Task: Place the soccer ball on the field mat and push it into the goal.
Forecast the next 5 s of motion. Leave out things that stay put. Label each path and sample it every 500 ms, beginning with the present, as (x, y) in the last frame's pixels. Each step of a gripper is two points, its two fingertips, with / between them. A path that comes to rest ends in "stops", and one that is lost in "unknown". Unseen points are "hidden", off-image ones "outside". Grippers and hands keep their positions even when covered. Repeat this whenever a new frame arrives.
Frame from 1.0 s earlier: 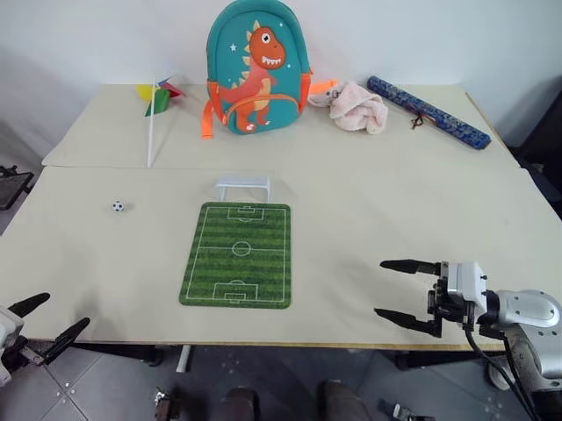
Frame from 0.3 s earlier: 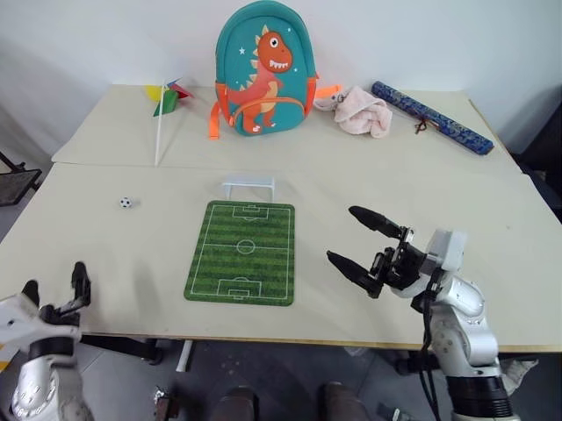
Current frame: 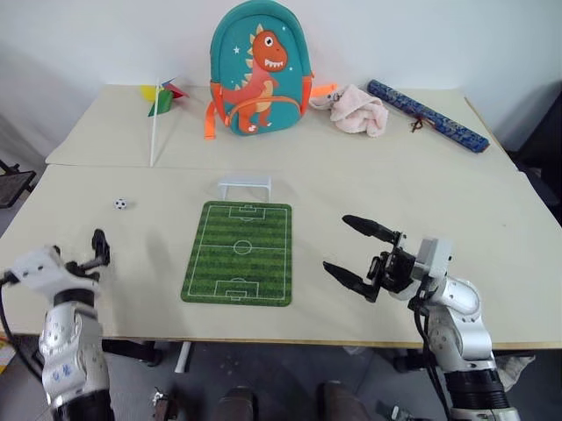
small soccer ball: (120, 204) (116, 206) (117, 206) (151, 231) (185, 256) (230, 285) stops
left gripper: (54, 246)/(98, 230) (70, 185)/(113, 180) (102, 204)/(139, 202) (145, 227)/(168, 232) (187, 250)/(197, 263) (240, 280)/(237, 296) (242, 279)/(240, 297) (243, 273)/(239, 299) (234, 263)/(230, 292) (211, 327)/(211, 335) (241, 306)/(241, 314)
right gripper: (342, 218)/(323, 263) (345, 220)/(327, 264) (350, 222)/(329, 265) (370, 245)/(357, 295) (390, 269)/(385, 325) (393, 301)/(395, 364) (380, 293)/(383, 357) (372, 297)/(375, 360) (368, 303)/(372, 367) (371, 271)/(366, 326) (370, 282)/(368, 339)

